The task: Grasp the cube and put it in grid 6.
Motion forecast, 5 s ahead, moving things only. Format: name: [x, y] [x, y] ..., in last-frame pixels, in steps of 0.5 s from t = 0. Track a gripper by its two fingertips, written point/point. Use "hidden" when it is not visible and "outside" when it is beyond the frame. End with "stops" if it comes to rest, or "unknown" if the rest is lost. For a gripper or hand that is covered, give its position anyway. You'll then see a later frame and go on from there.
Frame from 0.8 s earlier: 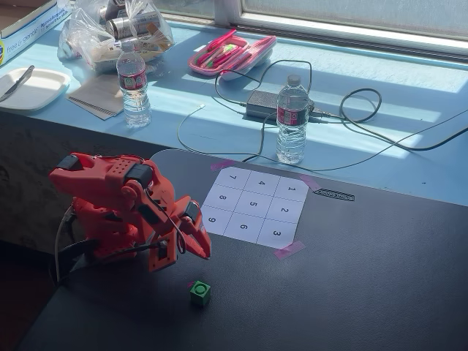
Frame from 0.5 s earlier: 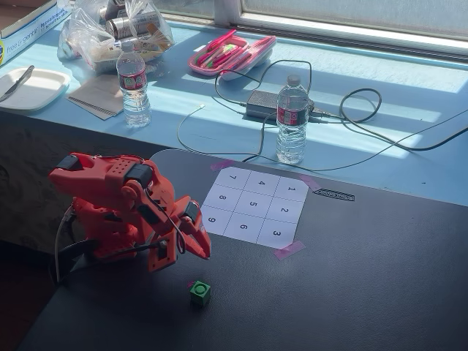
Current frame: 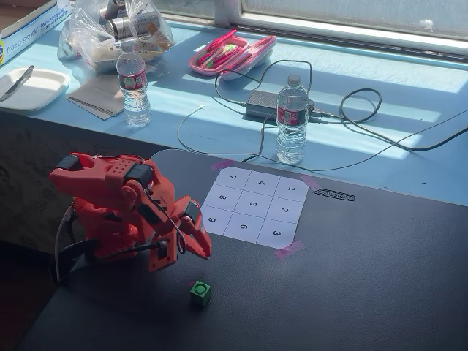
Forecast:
gripper: [212, 256]/[212, 256] [212, 256]/[212, 256] [212, 256]/[212, 256] [206, 252]/[203, 252] [197, 265]/[184, 261] [193, 285]/[177, 274] [195, 296]/[178, 283] [196, 300]/[190, 295] [210, 285]/[203, 281] [245, 237]/[236, 235] [249, 211]/[240, 212]

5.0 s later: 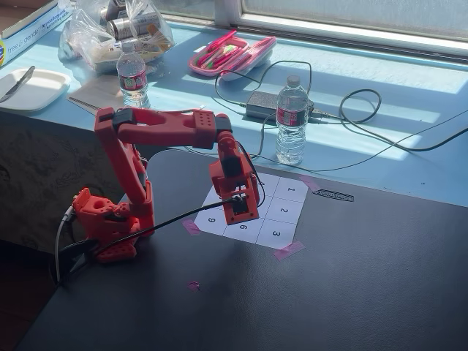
gripper: [249, 211]/[240, 212] [246, 217]/[238, 218] [245, 223]/[236, 224] [240, 222]/[212, 223] [253, 217]/[248, 217] [225, 238]/[224, 238] [207, 259]/[207, 259] [206, 265]/[206, 265] [208, 264]/[208, 264] stops

